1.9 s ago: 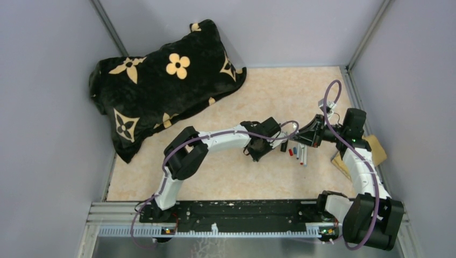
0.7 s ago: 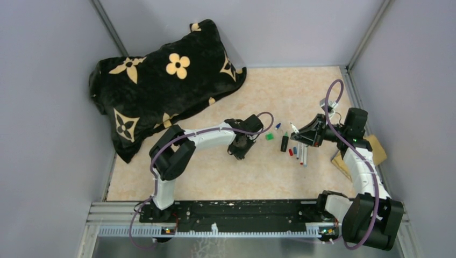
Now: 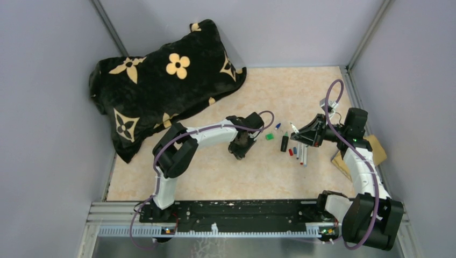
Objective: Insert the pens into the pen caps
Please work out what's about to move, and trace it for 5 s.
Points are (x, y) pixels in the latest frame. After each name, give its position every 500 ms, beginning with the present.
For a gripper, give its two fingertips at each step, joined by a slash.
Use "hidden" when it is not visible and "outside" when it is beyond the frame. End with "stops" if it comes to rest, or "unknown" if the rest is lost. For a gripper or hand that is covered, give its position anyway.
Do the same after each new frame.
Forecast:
white marker pen: (297, 133) (297, 133) (297, 133) (297, 133) (297, 133) (297, 132) (297, 128) (285, 124) (280, 121) stops
dark green pen cap: hidden hidden hidden (238, 157) (238, 157) (238, 157) hidden (256, 102) (261, 102) (264, 103) (265, 104)
robot's left gripper: (237, 156)/(240, 159) (237, 156)/(240, 158) (237, 155)/(240, 158) (237, 154)/(241, 158) (238, 155)/(240, 156) (240, 155)/(240, 155) (260, 126)/(260, 126) (256, 102)/(256, 102) (262, 101)/(262, 101) (264, 101)/(264, 101) (266, 102)/(266, 102)
robot's right gripper: (291, 136)/(291, 135) (291, 136)/(291, 135) (291, 136)/(291, 135) (291, 136)/(291, 136) (291, 136)/(291, 136) (291, 136)/(291, 136) (291, 130)/(292, 129) (278, 129)/(278, 128) (272, 124)/(272, 123) stops

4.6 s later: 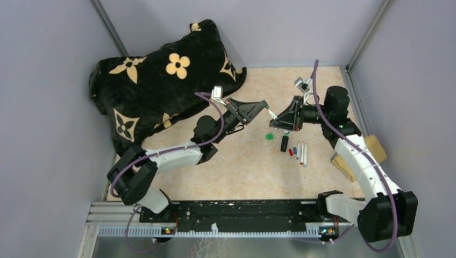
dark green pen cap: (265, 104) (265, 104) (265, 104) (265, 104) (265, 104) (266, 105) (270, 105) (271, 105) (271, 109) (271, 110) (271, 116)
robot's left gripper: (265, 102)/(265, 102) (266, 102)/(266, 102) (265, 102)/(265, 102) (265, 102)/(265, 102) (265, 102)/(265, 102) (266, 102)/(266, 102) (270, 104)/(270, 104) (272, 103)/(272, 103) (271, 107)/(272, 107) (268, 111)/(275, 112) (250, 108)/(262, 115)

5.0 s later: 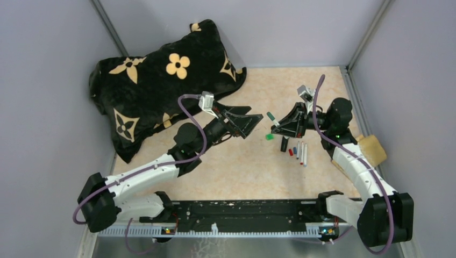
dark green pen cap: (271, 116) (271, 116) (271, 116) (271, 116) (273, 114) (277, 113) (280, 117) stops
robot's left gripper: (249, 106)/(261, 113) (267, 104)/(271, 109) (274, 108)/(276, 110) (277, 110)/(278, 110) (279, 108)/(280, 108) (283, 107)/(283, 107) (288, 110)/(289, 110) (287, 112)/(288, 113) (288, 118)/(289, 118) (290, 116)/(291, 116) (286, 121)/(289, 121)

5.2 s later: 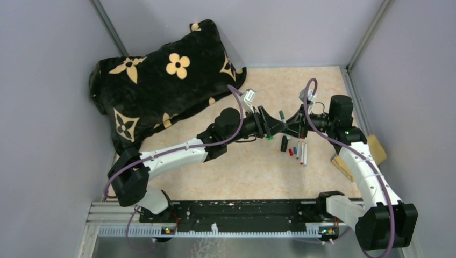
white marker pen: (286, 127) (285, 128) (284, 131) (283, 132) (283, 132) (271, 135) (230, 135) (203, 127) stops
dark green pen cap: (282, 115) (282, 117) (282, 119) (281, 120) (281, 120) (269, 122) hidden hidden hidden (203, 117) (203, 117)
robot's left gripper: (281, 124)/(288, 125) (259, 127)/(270, 137) (268, 126)/(272, 134) (281, 124)/(282, 128) (284, 125)/(284, 126) (276, 128)/(276, 128) (228, 126)/(228, 126) (200, 119)/(204, 119) (196, 116)/(206, 117) (210, 136)/(222, 140) (222, 146)/(227, 149)
robot's right gripper: (278, 128)/(278, 128) (277, 130)/(277, 129) (276, 134)/(276, 133) (274, 135)/(274, 134) (274, 136)/(274, 135) (274, 144)/(274, 132) (283, 141)/(288, 128) (284, 140)/(290, 127) (288, 138)/(295, 125) (300, 136)/(310, 124) (302, 136)/(311, 127)

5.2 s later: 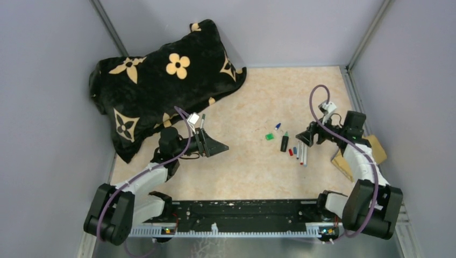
black highlighter with green tip: (284, 142) (284, 142) (284, 142) (284, 142) (284, 142) (282, 142) (279, 142) (278, 142) stops
robot's left gripper: (223, 145)/(228, 147) (225, 136)/(230, 138) (225, 136)/(231, 138) (224, 136)/(230, 138) (226, 136)/(231, 139) (248, 147)/(252, 148) (265, 136)/(270, 136) (272, 135)/(275, 134) (274, 135)/(274, 135) (270, 138)/(270, 139) (272, 139)/(272, 140)
robot's right gripper: (296, 136)/(305, 129) (281, 139)/(290, 136) (278, 141)/(288, 140) (278, 142)/(283, 140) (277, 144)/(281, 142) (276, 134)/(278, 131) (271, 139)/(273, 135) (271, 140)/(273, 136) (271, 144)/(275, 134) (269, 152)/(270, 142) (268, 150)/(267, 147)

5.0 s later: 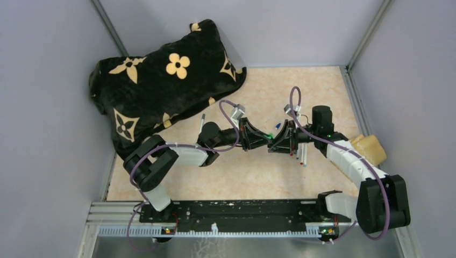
black highlighter with green tip: (274, 142) (278, 138) (289, 126) (295, 123) (299, 121) stops
bright green highlighter cap: (269, 136) (269, 136) (269, 136) hidden hidden hidden hidden (236, 143) stops
robot's left gripper: (272, 139)/(272, 140) (270, 135)/(272, 140) (254, 124)/(264, 133) (264, 133)/(273, 141) (267, 132)/(272, 139) (261, 141)/(263, 145) (232, 139)/(239, 149) (230, 141)/(233, 143) (231, 153)/(232, 153) (231, 143)/(231, 143) (229, 156)/(230, 156)
robot's right gripper: (268, 150)/(267, 147) (269, 149)/(269, 148) (288, 132)/(288, 131) (295, 128)/(295, 127) stops

